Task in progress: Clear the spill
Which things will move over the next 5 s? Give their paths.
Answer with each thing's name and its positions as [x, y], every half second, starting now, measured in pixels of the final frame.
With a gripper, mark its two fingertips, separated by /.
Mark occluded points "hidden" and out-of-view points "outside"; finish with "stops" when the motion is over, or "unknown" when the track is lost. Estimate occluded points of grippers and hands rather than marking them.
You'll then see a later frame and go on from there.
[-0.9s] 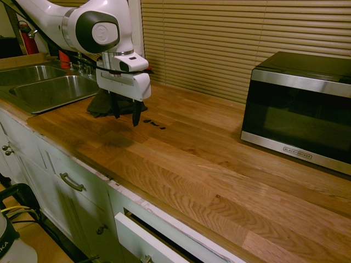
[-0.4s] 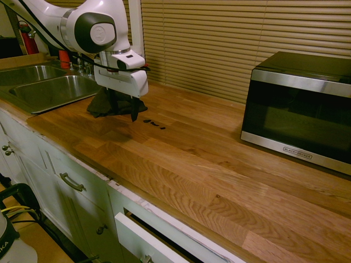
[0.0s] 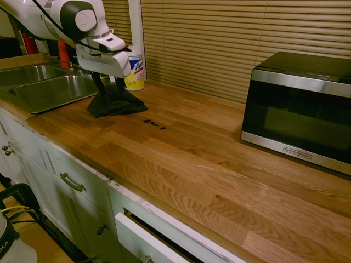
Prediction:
dark cloth: [116, 102] [116, 102] [116, 102] [116, 102] [116, 102] [118, 101] [127, 106] [134, 110] [150, 115] [157, 117] [163, 118]
black two-finger gripper: [105, 97]/[120, 101] [99, 86]/[114, 91] [105, 88]/[115, 92] [108, 91]/[117, 95] [111, 93]/[116, 95] [118, 91]/[122, 93] [131, 97]/[135, 98] [140, 102]/[144, 103] [158, 108]/[162, 109] [164, 110]/[168, 111] [168, 111]/[172, 113]

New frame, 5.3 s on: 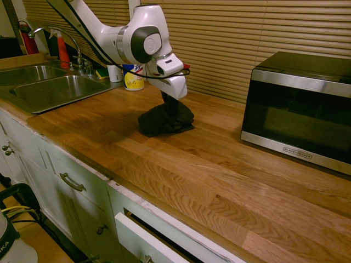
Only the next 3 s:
dark cloth: [166, 119] [153, 115] [140, 111] [126, 106] [116, 102] stops
black two-finger gripper: [170, 112]/[174, 113] [152, 107]/[156, 108] [134, 101]/[138, 102] [117, 96]/[121, 97] [107, 91]/[111, 92] [105, 89]/[111, 91] [104, 88]/[112, 90]

